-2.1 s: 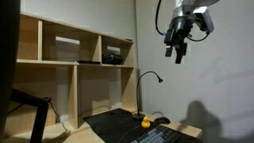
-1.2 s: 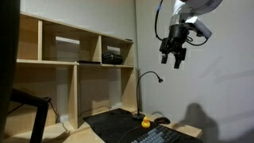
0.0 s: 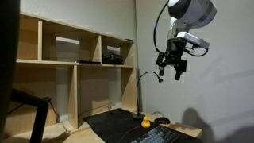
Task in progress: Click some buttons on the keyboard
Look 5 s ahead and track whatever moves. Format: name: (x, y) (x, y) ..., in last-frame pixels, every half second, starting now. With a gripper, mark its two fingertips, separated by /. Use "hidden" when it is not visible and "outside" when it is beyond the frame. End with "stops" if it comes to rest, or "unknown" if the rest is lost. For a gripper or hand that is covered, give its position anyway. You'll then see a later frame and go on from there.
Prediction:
gripper: (176, 80)/(162, 76) (177, 80)/(162, 76) (188, 81)/(173, 79) (188, 81)/(172, 80) (188, 106)/(171, 108) (187, 106)/(170, 108) (194, 108)/(176, 110) (196, 108)/(179, 110) (188, 125)/(169, 127) (185, 130)/(166, 132) (187, 141)/outside

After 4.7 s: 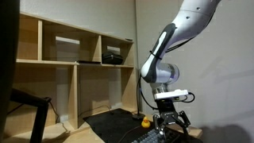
gripper: (187, 138)/(167, 141) (184, 140)/(164, 141) outside outside outside outside outside outside outside outside outside

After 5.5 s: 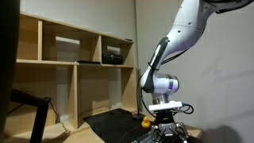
gripper: outside outside outside (193, 141)/(171, 141) (193, 141)/(170, 141) (192, 141)/(169, 141) outside outside outside outside outside

